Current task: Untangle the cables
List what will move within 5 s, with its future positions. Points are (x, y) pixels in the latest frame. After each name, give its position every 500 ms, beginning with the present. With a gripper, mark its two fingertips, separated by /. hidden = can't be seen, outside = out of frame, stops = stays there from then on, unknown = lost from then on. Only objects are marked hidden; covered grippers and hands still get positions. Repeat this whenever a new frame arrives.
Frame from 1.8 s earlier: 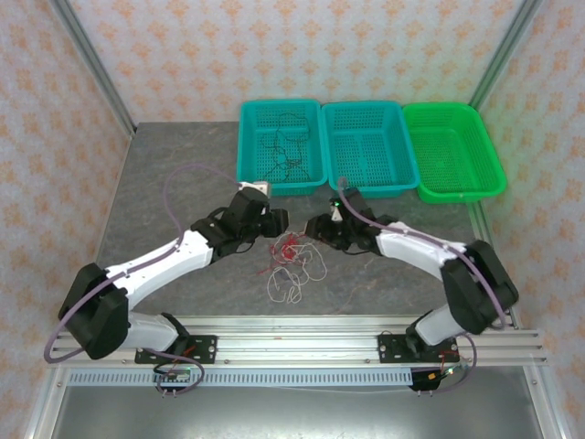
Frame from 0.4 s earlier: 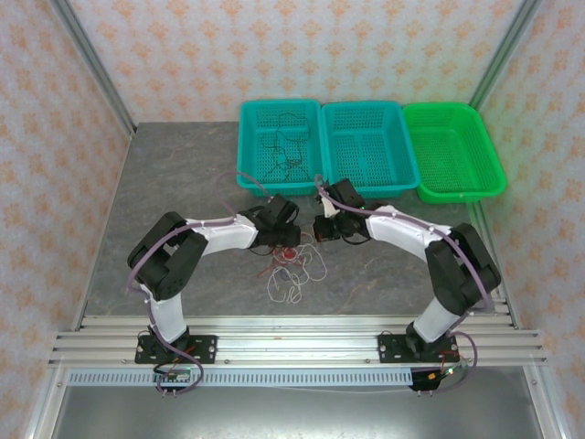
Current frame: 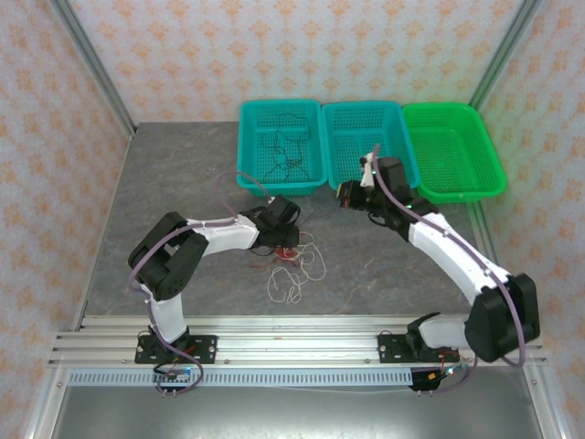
black cable: (313, 218) (345, 178) (408, 104) (353, 89) (305, 104) (286, 155) (288, 165) stops
robot's left gripper: (286, 237)/(293, 237) (286, 237)/(293, 237) (285, 237)/(294, 237) (271, 216)/(298, 219) (231, 201)/(261, 200) (218, 211)/(249, 209) (231, 216)/(262, 216) (247, 230)/(272, 229) (246, 270)/(259, 260) (247, 286)/(256, 272) (249, 285)/(259, 268)
robot's right gripper: (340, 191)/(340, 191) (384, 150)/(384, 150) (427, 82)/(427, 82) (402, 47)/(402, 47) (305, 59)/(305, 59) (288, 125)/(301, 128) (318, 117)/(334, 117) (357, 161)/(383, 160) (335, 202)/(356, 207) (312, 209)/(332, 214) (303, 215)/(322, 218)

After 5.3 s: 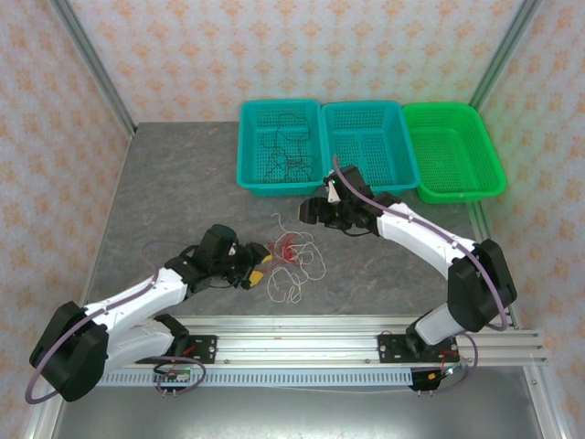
red cable: (277, 257) (277, 257) (277, 257) (274, 249) (267, 228) (256, 215) (230, 231) (256, 200) (326, 133) (364, 147) (363, 167)
red cable: (287, 249) (287, 249) (287, 249) (287, 249) hidden hidden hidden (374, 237) stops
white cable: (293, 244) (293, 244) (293, 244) (305, 245) (334, 248) (359, 250) (370, 248) (377, 244) (379, 240) stops
white cable: (308, 263) (308, 263) (308, 263) (317, 263) (338, 263) (357, 263) (367, 262) (374, 262) stops
white cable: (285, 284) (285, 284) (285, 284) (289, 283) (297, 280) (305, 278) (313, 276) (318, 275) stops
robot's left gripper: (262, 274)/(270, 258) (256, 279)/(267, 260) (265, 270)/(268, 265) (263, 240)/(263, 240) (212, 195)/(212, 194) (172, 202)/(172, 202) (202, 240)/(202, 240) (232, 176)/(232, 176) (308, 50)/(308, 50) (361, 105)/(361, 105) (350, 132)/(366, 134)
robot's right gripper: (303, 215)/(322, 218) (303, 215)/(323, 218) (302, 216)/(321, 219) (278, 249)/(295, 245) (320, 241)/(334, 241) (367, 246)/(379, 253) (362, 237)/(379, 245) (360, 184)/(388, 195) (392, 180)/(419, 195) (401, 189)/(427, 206) (398, 191)/(425, 208)

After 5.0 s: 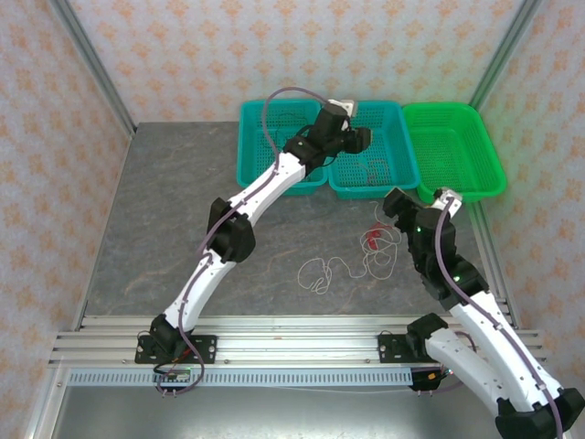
red cable: (375, 236) (373, 238) hidden (295, 246) (282, 252) (280, 252) (271, 249) (264, 231) (258, 213) (272, 188) (321, 172)
white cable: (379, 239) (377, 245) (364, 253) (318, 254) (309, 245) (308, 247) (306, 252) (316, 248) (326, 245) (335, 242) (336, 241)
white cable: (374, 262) (374, 262) (365, 264) (323, 264) (317, 261) (317, 261) (318, 262) (329, 262) (339, 261) (347, 261) (347, 261)
robot's left gripper: (349, 132)/(366, 134) (302, 132)/(323, 134) (269, 191)/(289, 195) (262, 207)/(282, 210) (261, 231)/(278, 230) (265, 241)/(279, 237) (272, 240)/(272, 240) (260, 226)/(260, 226) (217, 214)/(217, 214) (274, 172)/(274, 172) (351, 140)/(351, 140)
robot's right gripper: (398, 191)/(425, 208) (376, 215)/(404, 228) (360, 240)/(361, 240) (289, 253)/(298, 252) (314, 227)/(329, 226) (316, 229)/(331, 228) (286, 236)/(301, 234) (300, 241)/(310, 242) (330, 234)/(338, 238) (348, 203)/(361, 210) (379, 209)/(392, 217)

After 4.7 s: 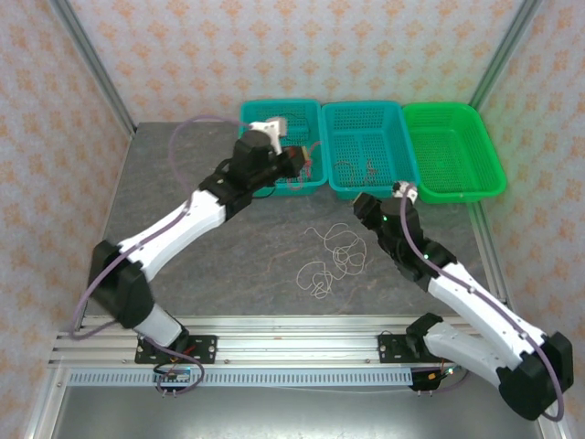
red cable: (304, 169) (329, 173) (354, 176) (360, 177) stops
white cable: (336, 241) (336, 241) (336, 241) (336, 241) (336, 241) (338, 243) (338, 244) (337, 244) (322, 237) (302, 228) (284, 219)
white cable: (347, 261) (347, 261) (347, 261) (347, 261) (347, 261) (347, 261) (347, 261) (347, 262) (340, 258) (331, 253) (323, 248)
robot's left gripper: (303, 152)/(303, 152) (355, 149)/(355, 149) (342, 148)/(353, 149) (293, 172)/(309, 184) (299, 212)/(304, 235) (319, 209)/(319, 232) (322, 230)/(321, 237) (318, 234)/(318, 234) (299, 206)/(299, 206) (244, 179)/(244, 179) (249, 184)/(249, 184)
robot's right gripper: (363, 197)/(376, 204) (379, 211)/(393, 219) (377, 216)/(391, 225) (350, 223)/(368, 227) (345, 226)/(363, 230) (349, 230)/(367, 234) (350, 229)/(369, 233) (339, 241)/(356, 247) (354, 243)/(363, 249) (368, 241)/(377, 248) (311, 221)/(335, 222)

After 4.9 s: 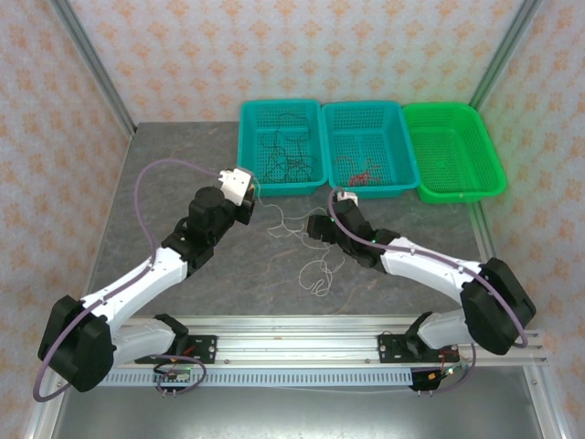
white cable: (284, 219) (279, 217) (265, 203) (283, 212) (278, 210) (213, 251) (253, 236) (294, 221) (293, 219) (364, 134) (446, 99)
white cable: (324, 248) (319, 249) (333, 247) (375, 252) (374, 244) (404, 263) (406, 258) (409, 252) stops
white cable: (316, 278) (316, 278) (317, 277) (334, 266) (341, 263) (356, 266) stops
robot's left gripper: (249, 183)/(249, 183) (249, 182)/(249, 182) (197, 182)/(197, 182) (182, 192)/(182, 192) (175, 191)/(175, 191) (168, 192)/(168, 192) (216, 185)/(216, 185) (266, 178)/(266, 178) (258, 177)/(266, 183) (251, 170)/(276, 192) (245, 179)/(271, 200)
robot's right gripper: (315, 221)/(340, 223) (277, 235)/(296, 228) (331, 230)/(331, 230) (381, 237)/(389, 244) (393, 227)/(403, 239) (408, 230)/(416, 246) (372, 184)/(389, 201) (291, 215)/(312, 201) (300, 191)/(300, 191) (393, 98)/(394, 98) (471, 101)/(471, 101)

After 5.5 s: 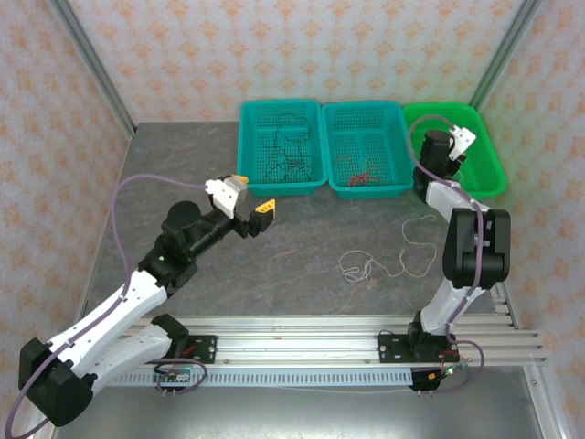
white cable: (411, 250) (411, 250) (411, 250) (411, 252) (408, 240) (405, 229) (399, 219) (392, 210) (468, 169) (573, 88) (561, 58)
white cable: (356, 266) (356, 266) (356, 266) (356, 266) (356, 266) (356, 266) (364, 259) (378, 247) stops
robot's left gripper: (248, 180)/(273, 200) (253, 183)/(278, 202) (266, 186)/(289, 207) (267, 186)/(290, 207) (277, 192)/(298, 218) (293, 200)/(309, 230) (292, 199)/(309, 229) (285, 199)/(304, 228) (285, 199)/(304, 227) (291, 202)/(309, 232) (273, 195)/(298, 226)
robot's right gripper: (448, 144)/(459, 152) (444, 140)/(457, 154) (404, 208)/(416, 222) (398, 229)/(413, 238) (407, 227)/(407, 227) (433, 174)/(433, 174) (473, 95)/(473, 95) (432, 101)/(432, 101) (484, 125)/(484, 125) (492, 59)/(492, 59) (519, 13)/(519, 13)

